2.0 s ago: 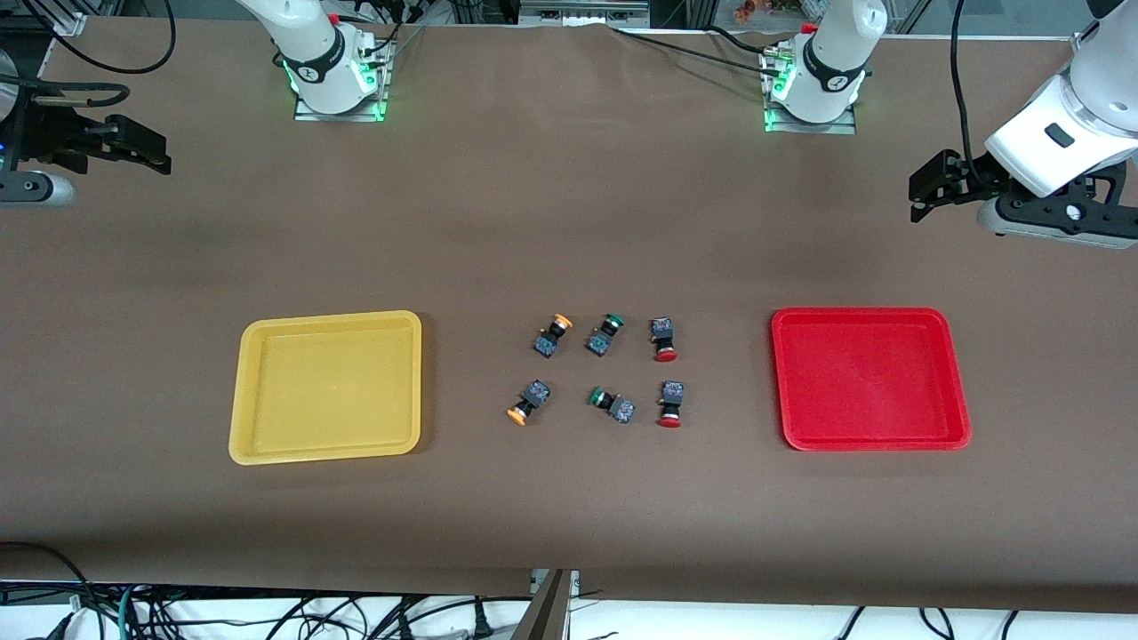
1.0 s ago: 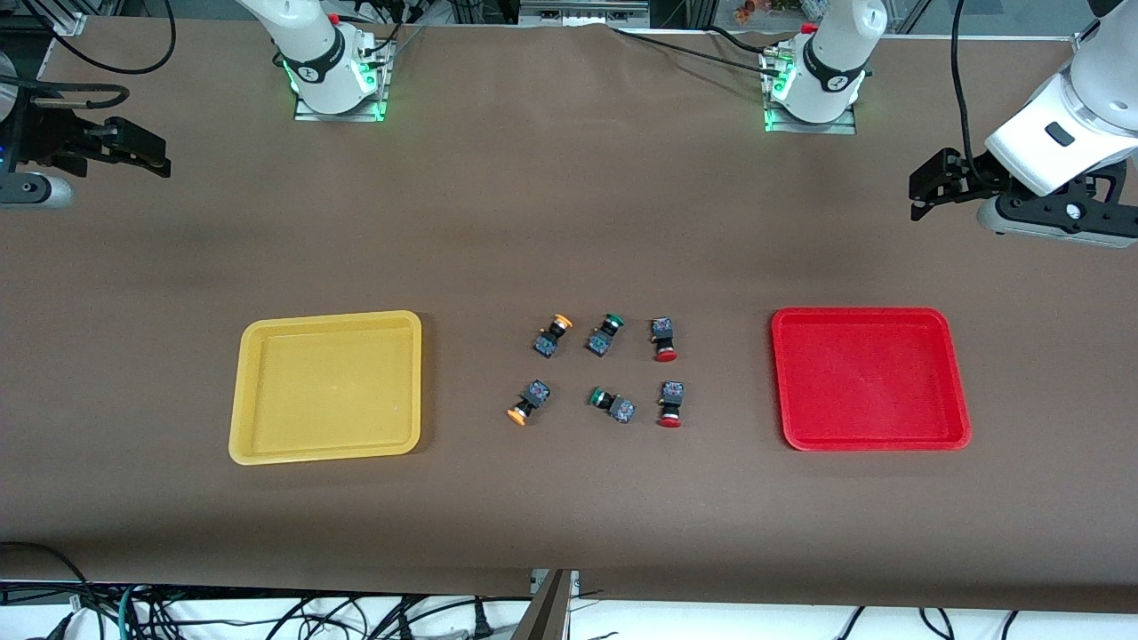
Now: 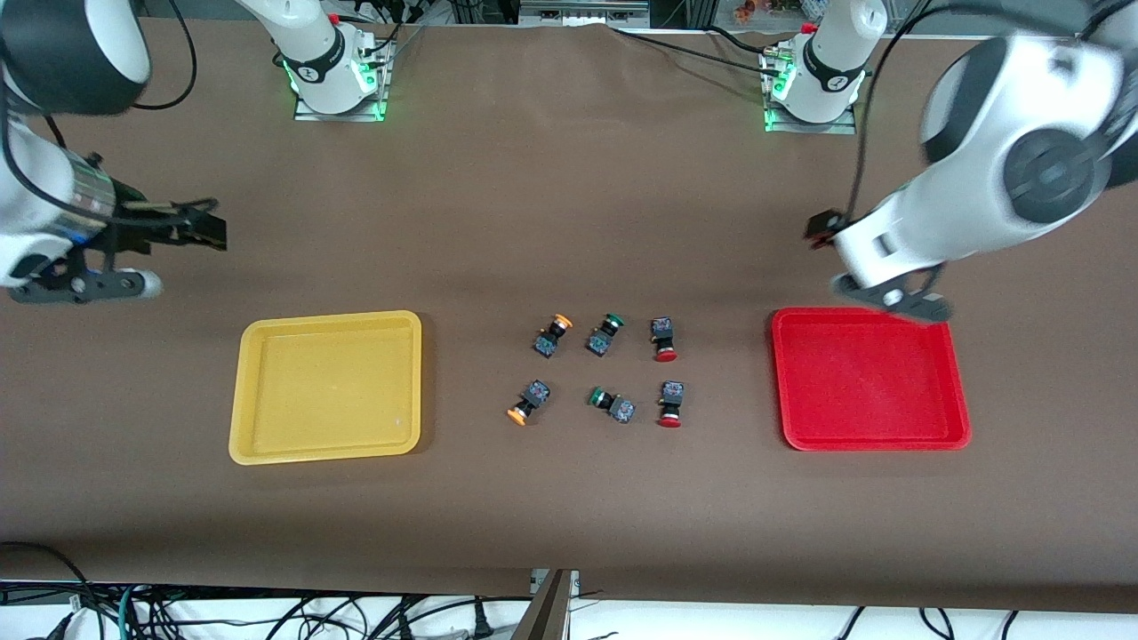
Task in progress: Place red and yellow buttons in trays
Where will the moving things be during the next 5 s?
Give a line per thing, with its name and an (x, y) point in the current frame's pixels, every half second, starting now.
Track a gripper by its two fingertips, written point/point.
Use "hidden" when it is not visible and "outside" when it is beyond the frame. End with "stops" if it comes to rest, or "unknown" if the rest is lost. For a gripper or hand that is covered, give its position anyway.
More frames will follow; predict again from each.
yellow push button: (528, 402) (528, 402) (528, 402) (528, 402) (528, 402) (528, 402) (529, 405) (451, 412) (350, 393) (305, 386) (301, 386)
red push button: (663, 340) hidden hidden hidden hidden hidden hidden hidden hidden hidden (814, 354)
robot's left gripper: (816, 243)/(878, 261) (685, 325)/(734, 345) (647, 323)/(692, 339) (647, 330)/(682, 342) (657, 333)/(676, 338) (760, 331)/(782, 336) (814, 340)/(833, 350) (807, 339)/(830, 354) (768, 345)/(813, 374) (676, 368)/(721, 394) (648, 381)/(691, 407)
robot's right gripper: (153, 249)/(222, 246) (273, 313)/(333, 316) (364, 355)/(412, 372) (463, 375)/(501, 398) (494, 379)/(530, 403) (514, 384)/(550, 408) (525, 398)/(542, 408) (442, 403)/(462, 410) (321, 391)/(343, 392) (293, 382)/(313, 381) (275, 376)/(321, 375)

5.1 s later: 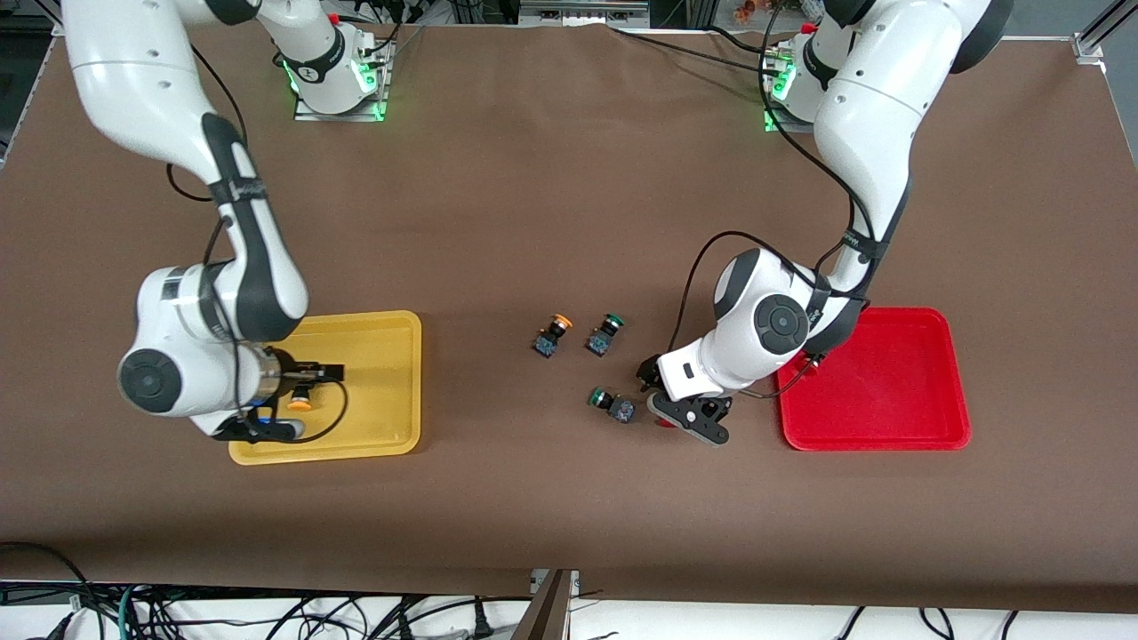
yellow push button: (551, 334) (551, 334) (551, 334) (551, 334) (551, 334) (488, 343) (425, 352) (365, 361) stops
red push button: (670, 404) hidden (670, 404) (667, 404) hidden hidden hidden (864, 384) stops
robot's left gripper: (646, 387)/(688, 412) (640, 398)/(681, 423) (648, 387)/(686, 414) (658, 395)/(675, 408) (711, 353)/(729, 366) (850, 361)/(865, 379) (868, 373)/(881, 394) (870, 352)/(901, 395) (888, 287)/(942, 327) (932, 288)/(1009, 305) (955, 214)/(1030, 215)
robot's right gripper: (286, 371)/(336, 372) (429, 338)/(472, 359) (500, 337)/(535, 365) (525, 331)/(558, 357) (536, 339)/(551, 351) (435, 357)/(454, 365) (355, 368)/(375, 372) (317, 366)/(362, 372) (194, 333)/(255, 328) (105, 243)/(180, 232) (66, 175)/(152, 162)

